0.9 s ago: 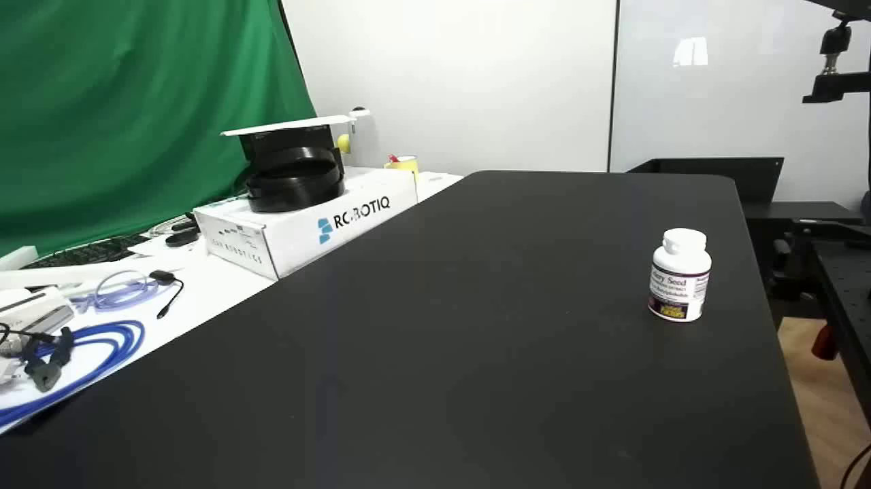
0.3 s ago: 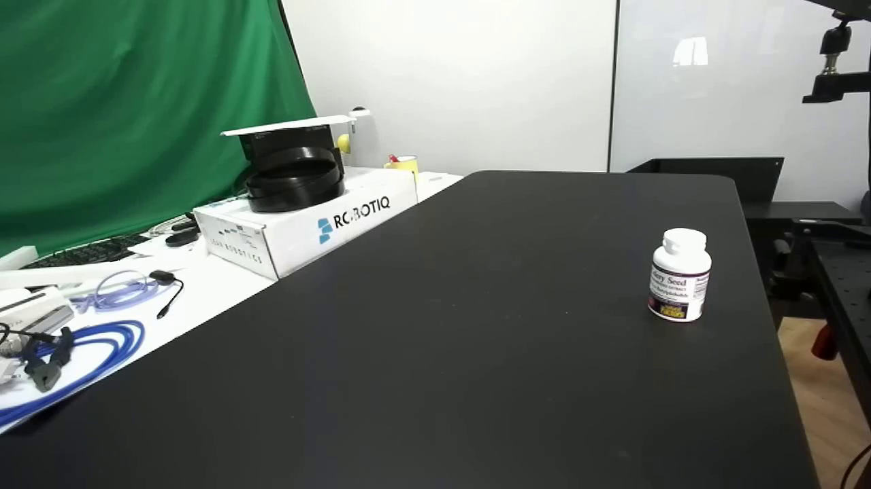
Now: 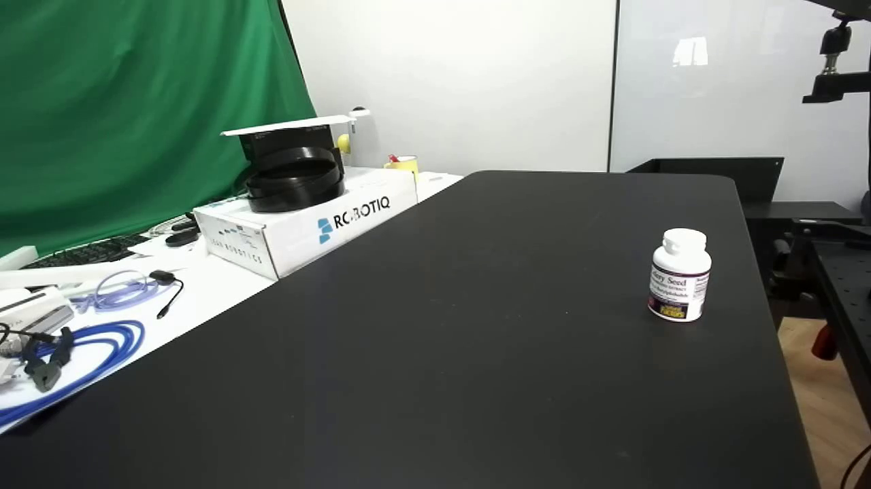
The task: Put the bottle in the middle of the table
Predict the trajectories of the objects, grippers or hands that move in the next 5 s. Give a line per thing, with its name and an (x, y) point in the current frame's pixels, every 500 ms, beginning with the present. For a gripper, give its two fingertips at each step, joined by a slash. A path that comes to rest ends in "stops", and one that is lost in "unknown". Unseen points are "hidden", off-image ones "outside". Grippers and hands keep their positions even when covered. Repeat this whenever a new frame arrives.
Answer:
white supplement bottle: (679, 276) (679, 276) (679, 276) (679, 276) (679, 276) (679, 276) (679, 276) (679, 276) (680, 278) (687, 271) (679, 230)
gripper: outside outside (711, 67)/(741, 77) (707, 80)/(737, 92) (676, 146)/(697, 170) (661, 187)/(675, 214) (665, 212)/(679, 243) (673, 228)/(686, 261) (680, 244)/(687, 268) (685, 239)/(688, 256) (692, 198)/(694, 212)

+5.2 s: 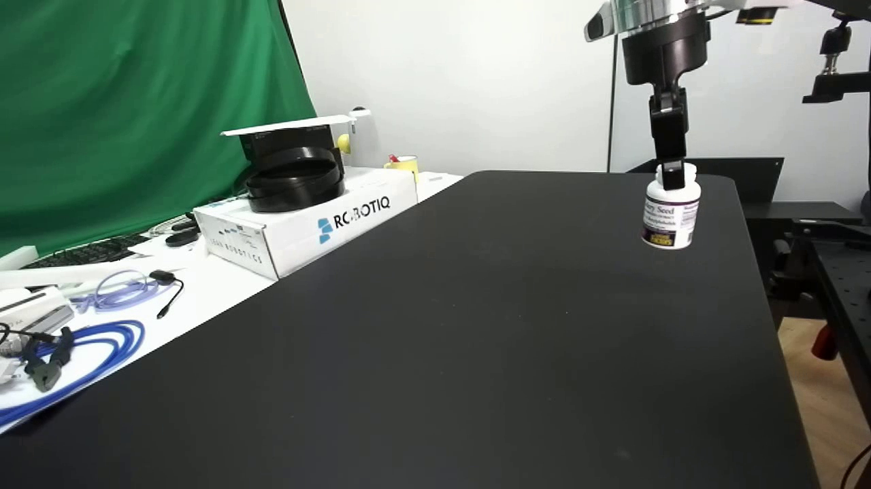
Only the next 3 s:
white supplement bottle: (671, 208) (616, 170) (603, 172) (594, 177) (536, 193) (491, 222) (490, 247)
gripper: (675, 177)/(675, 188) (620, 140)/(618, 148) (616, 143)/(614, 151) (607, 148)/(604, 156) (538, 166)/(534, 175) (492, 195)/(489, 206) (489, 220)/(486, 232)

